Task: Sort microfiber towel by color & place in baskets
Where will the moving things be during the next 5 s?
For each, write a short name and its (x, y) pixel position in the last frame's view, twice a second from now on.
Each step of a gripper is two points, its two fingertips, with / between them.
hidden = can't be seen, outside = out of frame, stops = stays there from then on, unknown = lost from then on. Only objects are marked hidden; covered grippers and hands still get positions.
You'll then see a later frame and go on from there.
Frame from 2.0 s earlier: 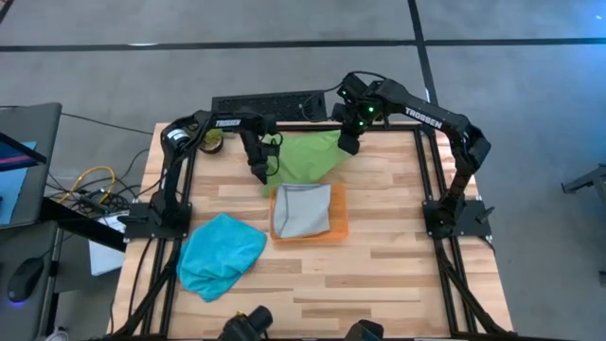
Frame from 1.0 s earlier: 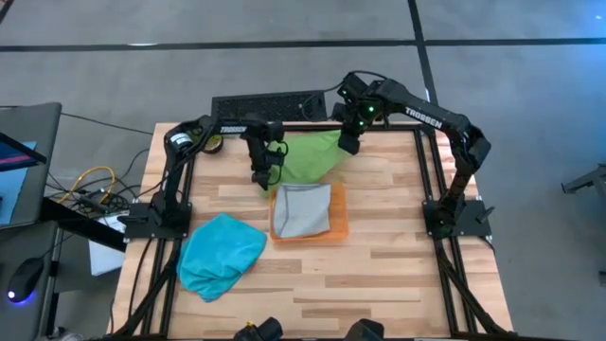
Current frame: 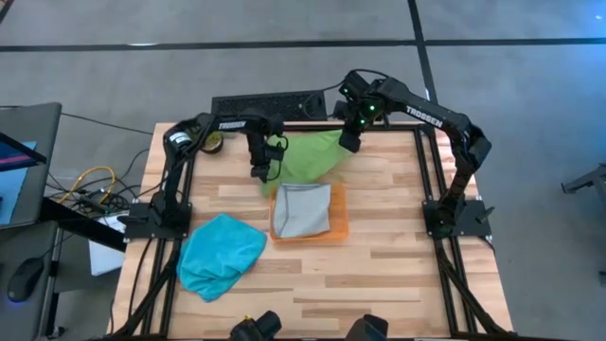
robot's left gripper: (265, 183)/(265, 183) (261, 151)/(261, 151) (257, 143)/(257, 143) (255, 138)/(255, 139) (258, 137)/(260, 142) (264, 148)/(267, 152) (263, 140)/(266, 144) stops
robot's right gripper: (341, 139)/(341, 138) (347, 126)/(347, 126) (353, 118)/(354, 118) (351, 115)/(353, 113) (348, 118)/(355, 111) (352, 141)/(361, 139) (354, 152)/(364, 151) (352, 154)/(362, 154) (352, 156)/(362, 158) (352, 150)/(361, 151) (350, 150)/(354, 151)

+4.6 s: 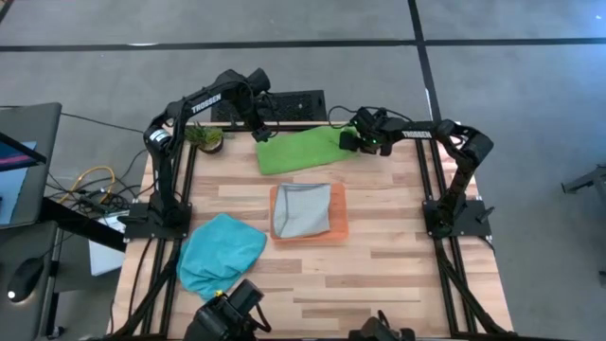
green microfiber towel: (308, 150) (304, 149) (300, 149) (295, 148) (291, 148) (286, 148) (283, 151) (281, 153) (276, 155) stops
robot's left gripper: (264, 137)/(267, 141) (264, 137)/(267, 141) (264, 137)/(266, 142) (262, 135)/(265, 139) (257, 126)/(260, 131) (252, 124)/(256, 129) stops
robot's right gripper: (351, 148)/(360, 150) (351, 149)/(352, 149) (340, 134)/(340, 134) (321, 126)/(321, 126) (310, 125)/(311, 125) (300, 124)/(300, 124) (284, 133)/(285, 132) (267, 153)/(267, 153) (266, 156)/(269, 153) (280, 142)/(288, 138) (300, 144)/(308, 143)

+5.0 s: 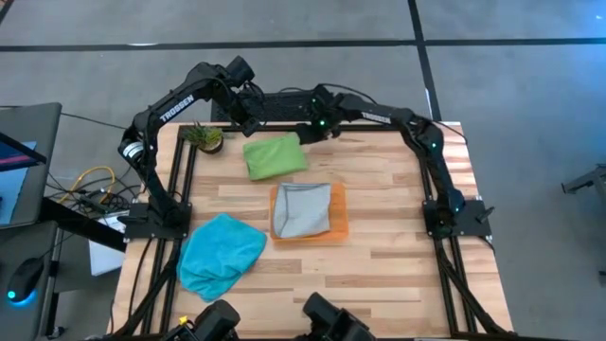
robot's left gripper: (251, 127)/(255, 132) (251, 127)/(255, 132) (251, 127)/(255, 132) (246, 132)/(250, 137) (246, 133)/(250, 138) (247, 133)/(250, 138) (247, 133)/(250, 138) (255, 136)/(258, 141) (262, 146)/(263, 153) stops
robot's right gripper: (300, 144)/(308, 143) (295, 140)/(303, 139) (296, 127)/(303, 122) (288, 133)/(295, 127) (298, 142)/(306, 138) (293, 145)/(300, 143) (293, 143)/(301, 142) (299, 125)/(306, 122) (310, 119)/(313, 110) (311, 126)/(315, 117) (312, 127)/(315, 117)

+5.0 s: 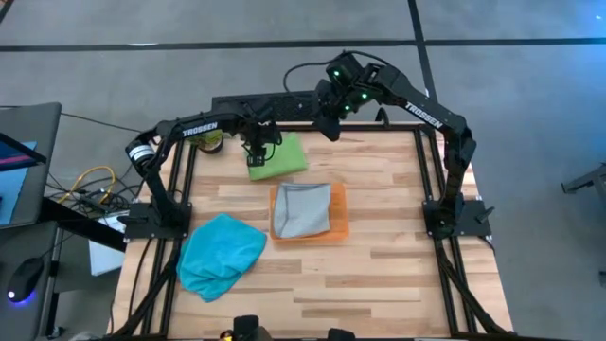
robot's left gripper: (264, 144)/(264, 153) (266, 148)/(267, 156) (266, 148)/(267, 156) (265, 147)/(267, 155) (268, 142)/(271, 153) (272, 145)/(278, 162) (269, 147)/(276, 164) (267, 149)/(274, 163) (267, 155)/(269, 160) (268, 158)/(268, 158) (274, 148)/(274, 148)

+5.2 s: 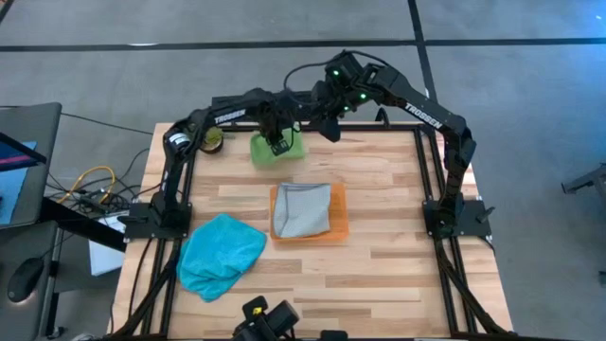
green microfiber towel: (276, 146) (276, 139) (285, 141) (294, 161) (302, 193) (297, 205) stops
robot's left gripper: (275, 143)/(276, 143) (275, 136)/(275, 137) (281, 133)/(281, 133) (294, 162)/(294, 162) (301, 192)/(301, 192) (296, 205)/(297, 206) (296, 208)/(297, 209) (297, 204)/(300, 213) (285, 192)/(290, 203) (257, 207)/(264, 217) (219, 240)/(228, 248)
robot's right gripper: (310, 125)/(311, 115) (324, 123)/(324, 112) (348, 121)/(348, 109) (363, 126)/(363, 114) (367, 133)/(365, 120) (363, 143)/(362, 130) (363, 146)/(361, 133) stops

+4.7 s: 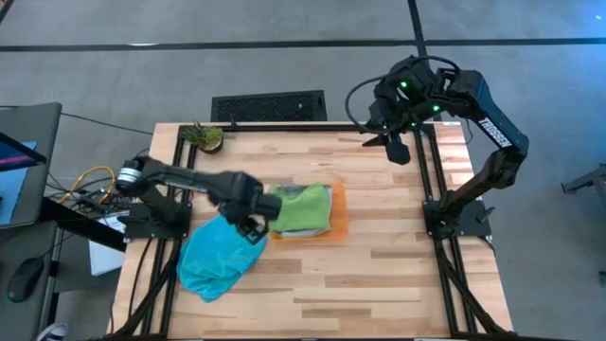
robot's left gripper: (233, 220)/(242, 229) (233, 250)/(242, 258) (245, 257)/(254, 264) (239, 264)/(249, 270) (239, 260)/(249, 267) (240, 269)/(249, 275) (243, 268)/(243, 268) (251, 278)/(254, 280) (245, 268)/(254, 275) (242, 267)/(250, 273) (236, 268)/(245, 273)

